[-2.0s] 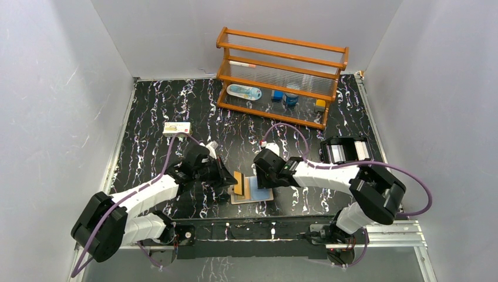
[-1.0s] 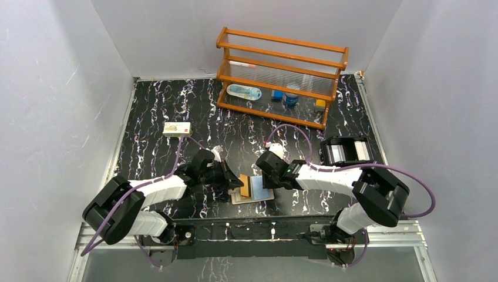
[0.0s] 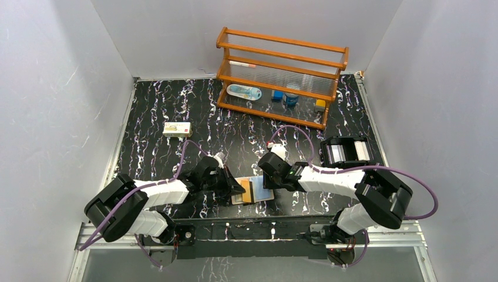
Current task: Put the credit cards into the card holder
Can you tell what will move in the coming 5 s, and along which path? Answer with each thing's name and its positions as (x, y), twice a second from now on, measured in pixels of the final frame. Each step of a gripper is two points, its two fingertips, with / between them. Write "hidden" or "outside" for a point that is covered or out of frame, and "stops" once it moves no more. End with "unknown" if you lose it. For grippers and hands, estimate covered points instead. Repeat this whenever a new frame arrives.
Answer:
tan card holder with clear sleeves: (252, 190) (252, 190) (252, 190) (252, 191) (251, 191) (251, 191) (249, 192) (244, 191) stops
robot's left gripper: (244, 190)/(245, 190) (245, 187)/(245, 186) (248, 188)/(248, 188) (245, 187)/(252, 184) (248, 189)/(252, 188) (251, 190)/(256, 189) (248, 190)/(256, 189) (239, 189)/(247, 187) (242, 187)/(245, 187) (224, 185)/(234, 184) (219, 188)/(230, 187)
robot's right gripper: (264, 183)/(269, 183) (264, 184)/(269, 183) (263, 184)/(269, 184) (267, 188)/(272, 189) (267, 188)/(271, 189) (266, 188)/(271, 188) (268, 187)/(278, 187) (264, 182)/(275, 182) (260, 185)/(270, 186) (253, 188)/(263, 190) (250, 188)/(259, 190)

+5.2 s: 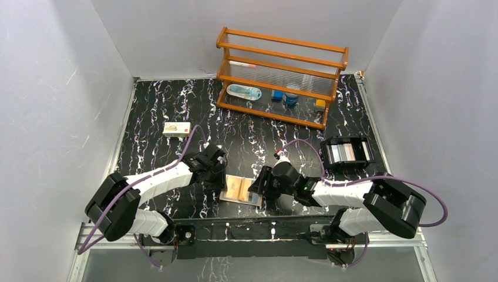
robot's right gripper: (249, 189)/(258, 191) (251, 186)/(261, 188) (253, 185)/(263, 187) (253, 186)/(264, 188) (251, 187)/(261, 188) (243, 186)/(253, 187) (237, 184)/(245, 186) (233, 184)/(242, 185) (235, 187)/(244, 188) (232, 185)/(243, 184) (252, 165)/(265, 163)

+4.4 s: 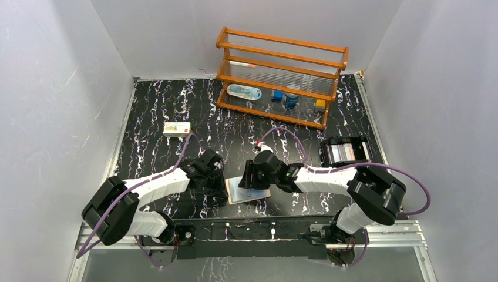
robot's left gripper: (227, 195)/(228, 195) (227, 194)/(228, 193) (222, 180)/(233, 179) (214, 170)/(232, 173) stops
robot's right gripper: (239, 185)/(249, 186) (239, 186)/(251, 183) (285, 135)/(299, 135) (336, 131)/(350, 130) (351, 145)/(361, 143) (358, 149)/(367, 147) (361, 152)/(369, 150) (366, 150)/(366, 150) (365, 144)/(365, 144) (354, 146)/(361, 146) (350, 145)/(358, 146)

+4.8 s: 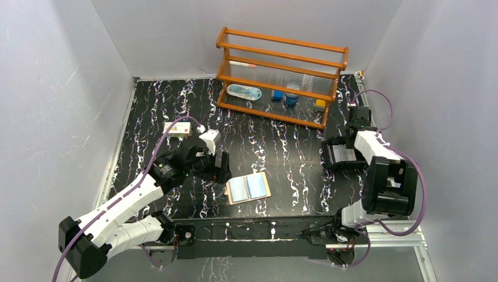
robot's right gripper: (354, 147)/(362, 147) (349, 145)/(358, 146) (350, 144)/(353, 144) (348, 144)/(348, 144) (342, 145)/(351, 147) (343, 147)/(351, 147) (345, 147)/(348, 147) (346, 146)/(347, 146) (349, 144)/(349, 144) (353, 139)/(353, 139) (350, 144)/(350, 144)

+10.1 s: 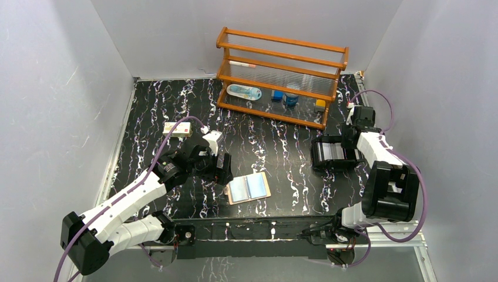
robot's right gripper: (344, 145)/(345, 145) (344, 143)/(346, 143) (341, 144)/(344, 144) (339, 146)/(341, 146) (339, 143)/(339, 143) (338, 143)/(346, 144) (337, 145)/(352, 143) (343, 145)/(360, 141) stops

